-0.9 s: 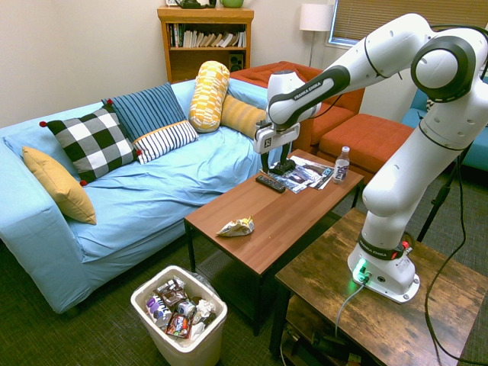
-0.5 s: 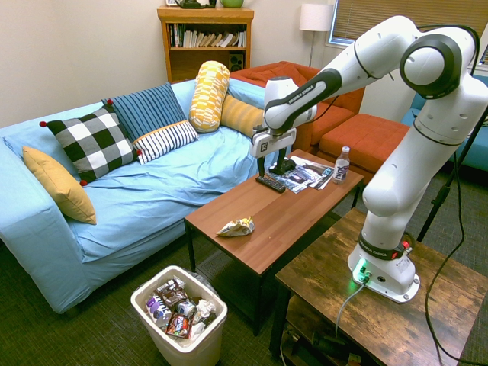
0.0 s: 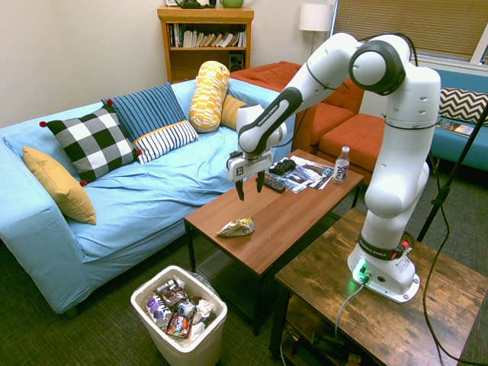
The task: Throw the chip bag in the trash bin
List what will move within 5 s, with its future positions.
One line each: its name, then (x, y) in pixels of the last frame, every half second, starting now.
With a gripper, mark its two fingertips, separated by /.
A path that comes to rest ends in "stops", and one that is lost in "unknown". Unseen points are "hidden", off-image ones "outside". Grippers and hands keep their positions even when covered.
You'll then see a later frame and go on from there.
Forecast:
crumpled yellow chip bag: (237, 227) (237, 227) (237, 227) (237, 227) (237, 228) (232, 227) (222, 225) (211, 224) (199, 245) (187, 272) (186, 290)
robot gripper: (242, 201)/(258, 192) (232, 216)/(249, 209) (231, 224)/(249, 217) (230, 225)/(247, 219) (232, 225)/(245, 219) (230, 224)/(238, 220) (222, 221)/(226, 218) (213, 219)/(215, 217) (201, 239)/(202, 237) (188, 265)/(189, 263) (180, 278)/(186, 273)

